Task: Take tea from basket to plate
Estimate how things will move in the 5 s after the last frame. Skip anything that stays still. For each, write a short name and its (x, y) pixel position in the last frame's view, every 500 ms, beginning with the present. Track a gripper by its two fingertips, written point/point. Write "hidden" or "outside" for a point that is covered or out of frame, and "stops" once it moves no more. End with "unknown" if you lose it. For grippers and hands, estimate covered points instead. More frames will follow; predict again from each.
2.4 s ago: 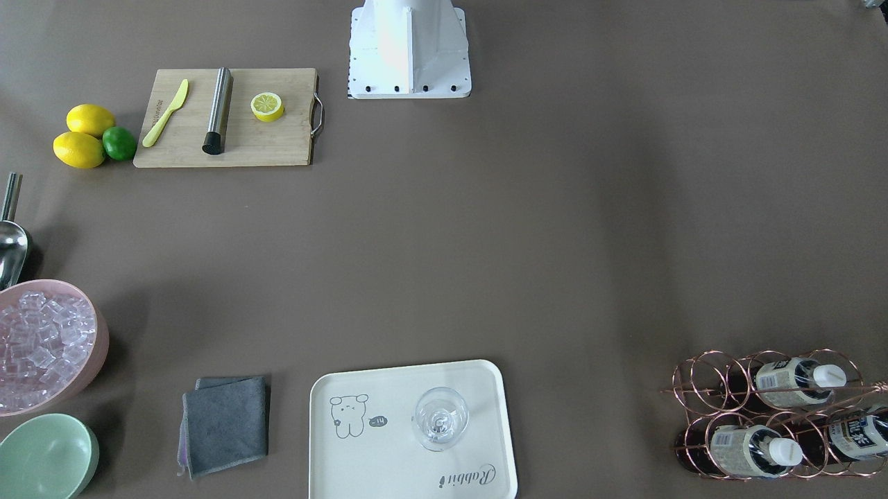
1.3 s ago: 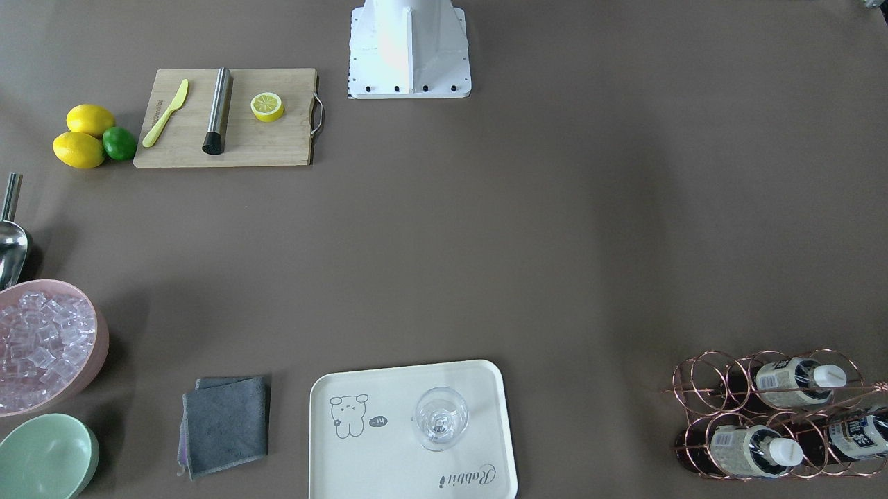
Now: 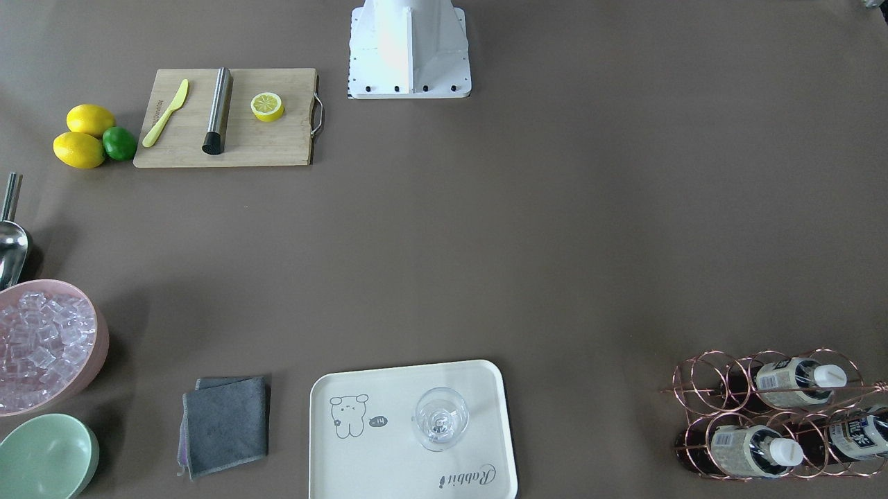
copper wire basket: (780, 413) (780, 413) (780, 413) (781, 409) (783, 405) (782, 389) (755, 321) (699, 256) (613, 215) (515, 197) (485, 184)
tea bottle with white cap: (738, 450) (738, 450) (739, 450) (743, 449) (747, 448) (749, 433) (720, 362) (661, 296) (571, 250) (466, 225) (436, 213)
tea bottle with white cap: (784, 383) (784, 383) (784, 382) (787, 378) (789, 375) (789, 358) (760, 288) (702, 223) (617, 183) (520, 168) (486, 156)
tea bottle with white cap: (849, 438) (849, 438) (849, 437) (851, 432) (853, 426) (855, 411) (834, 348) (781, 276) (689, 235) (578, 223) (546, 203)
robot's left gripper: outside outside outside outside outside outside outside (880, 157)/(861, 143) (707, 153)/(696, 139) (574, 131)/(569, 117) (474, 100)/(470, 87)

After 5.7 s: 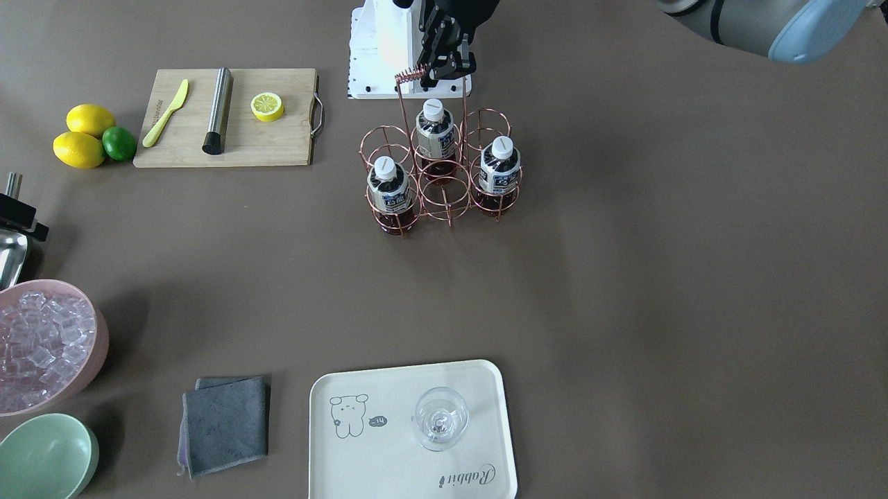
copper wire basket: (440, 164) (429, 160) (419, 157) stops
tea bottle with white cap: (390, 195) (380, 191) (370, 187) (369, 187) (367, 186) (366, 186) (366, 186) (366, 184) (364, 176) (360, 164) (345, 205)
tea bottle with white cap: (436, 137) (424, 135) (413, 133) stops
tea bottle with white cap: (498, 175) (486, 172) (476, 171) stops
robot's right gripper: (41, 233)/outside (168, 238)/(115, 231) (249, 236)/(196, 220) (345, 206)/(296, 187) (377, 184)/(332, 168) (384, 176)/(343, 161) (388, 169)/(351, 155) (383, 165)/(359, 155) (374, 158)/(355, 150) (364, 133)/(342, 123) (341, 216)/(315, 206)

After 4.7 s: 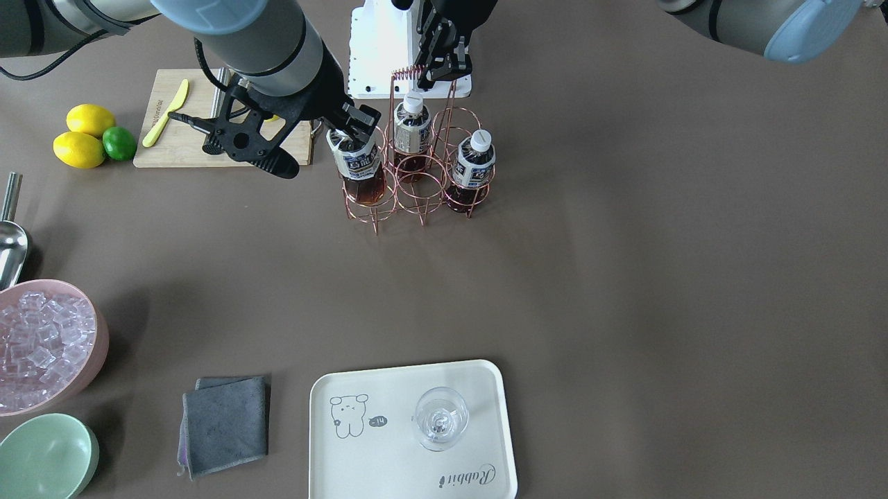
copper wire basket: (418, 157) (416, 157) (452, 180) (490, 206) (551, 235) (677, 277) (791, 317) (816, 353) (811, 378) (798, 400) (793, 405)
tea bottle with white cap: (358, 159) (339, 231) (332, 306) (326, 382) (326, 437) (343, 433) (357, 429) (353, 426) stops
tea bottle with white cap: (412, 133) (412, 133) (450, 152) (490, 173) (554, 199) (687, 239) (807, 279) (839, 316) (832, 342) (815, 365) (807, 371)
tea bottle with white cap: (472, 169) (472, 169) (516, 191) (564, 215) (631, 244) (755, 288) (865, 331) (877, 372) (870, 403) (859, 430) (855, 437)
robot's left gripper: (419, 94)/(416, 82) (424, 96)/(420, 84) (439, 90)/(434, 78) (490, 98)/(482, 84) (652, 139)/(640, 125) (863, 201)/(845, 186) outside outside outside outside outside
robot's right gripper: (358, 146)/(336, 136) (328, 260)/(301, 251) (297, 364)/(271, 358) (312, 388)/(285, 386) (327, 408)/(300, 409) (352, 401)/(326, 403) (357, 396)/(331, 399) (362, 393)/(328, 397) (365, 393)/(315, 400) (299, 339)/(243, 348) (145, 265)/(83, 276)

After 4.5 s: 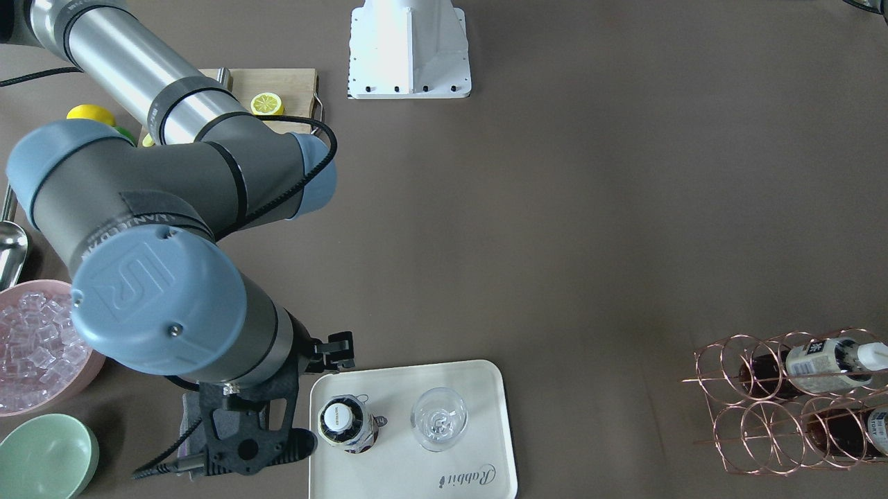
copper wire basket: (796, 402) (792, 406) (788, 410) (784, 413) (779, 414) (775, 414) stops
tea bottle with white cap: (813, 367) (806, 372) (799, 376) (792, 380) (783, 378) (774, 376) stops
tea bottle with white cap: (857, 432) (855, 438) (852, 443) (849, 448) (846, 446) stops
robot's right gripper: (287, 331)/(230, 341) (132, 260)/(69, 270) outside outside outside outside outside outside outside stops

